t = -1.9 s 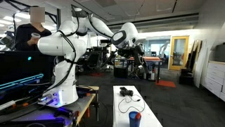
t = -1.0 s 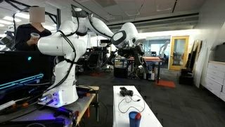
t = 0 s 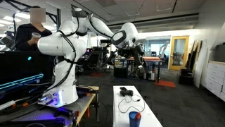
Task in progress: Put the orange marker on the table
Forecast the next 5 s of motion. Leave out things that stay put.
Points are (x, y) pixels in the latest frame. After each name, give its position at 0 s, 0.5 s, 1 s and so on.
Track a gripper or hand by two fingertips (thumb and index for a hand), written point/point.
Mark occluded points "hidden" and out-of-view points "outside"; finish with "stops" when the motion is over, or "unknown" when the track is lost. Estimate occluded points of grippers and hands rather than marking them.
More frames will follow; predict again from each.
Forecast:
white VR controller: (36, 37) (34, 32) (34, 31) (35, 31) (35, 33) (36, 37) (37, 39) (37, 41) (36, 42) (36, 44) (35, 45)
human hand: (36, 39)/(38, 41) (35, 32)/(37, 35) (35, 31)/(38, 34) (36, 31)/(39, 34) (36, 34)/(39, 37) (37, 38)/(40, 41) (38, 41)/(41, 44) (38, 42)/(41, 45) (37, 44)/(40, 46) (37, 46)/(40, 48) (36, 47)/(39, 49)
gripper: (143, 72)/(147, 73) (143, 72)/(147, 73) (144, 71)/(148, 73) (147, 72)/(150, 72) (143, 80)/(147, 78) (138, 88)/(142, 84) (137, 95)/(140, 91) (140, 102)/(142, 97) (141, 108)/(142, 102) (137, 113)/(139, 106) (136, 117)/(138, 109)

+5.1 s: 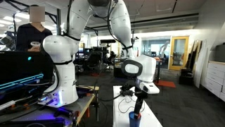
orange marker: (136, 121) (136, 121) (136, 121) (136, 121) (136, 121) (136, 121) (135, 121) (134, 121) (135, 114) (137, 109) (139, 104)
white VR controller: (35, 46) (35, 46) (36, 45) (35, 46) (35, 45) (35, 44) (36, 44) (37, 42) (37, 38) (37, 35) (36, 33)
human hand: (36, 47)/(39, 49) (36, 47)/(39, 49) (36, 47)/(39, 49) (36, 47)/(39, 49) (36, 46)/(39, 49) (36, 46)/(39, 48) (37, 45)/(40, 47) (37, 43)/(40, 46) (37, 40)/(40, 42) (37, 36)/(40, 39) (36, 34)/(39, 37)
gripper: (136, 118)/(139, 110) (139, 121)/(142, 112) (139, 121)/(142, 112) (140, 121)/(142, 112) (139, 121)/(142, 113) (137, 121)/(140, 113) (137, 120)/(139, 117) (137, 119)/(138, 117) (137, 113)/(138, 111) (141, 106)/(141, 105) (142, 101)/(143, 100)

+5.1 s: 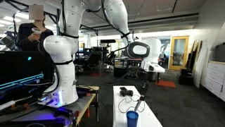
orange marker: (139, 103) (140, 101) (137, 102) (135, 109) (135, 118) hidden hidden hidden hidden hidden hidden
white VR controller: (36, 33) (37, 33) (38, 37) (38, 41) (38, 43) hidden hidden hidden (39, 47) (38, 43) (37, 38)
human hand: (36, 34)/(39, 36) (36, 35)/(39, 37) (37, 38)/(40, 41) (37, 42)/(39, 45) (37, 44)/(39, 48) outside outside outside (38, 47)/(41, 50) (38, 44)/(41, 46) (37, 38)/(40, 41)
gripper: (143, 100)/(143, 99) (144, 98)/(145, 97) (142, 99)/(142, 98) (140, 107)/(140, 105) (142, 117)/(142, 115) (141, 126)/(141, 124) outside outside outside outside/(145, 126) outside/(159, 120)

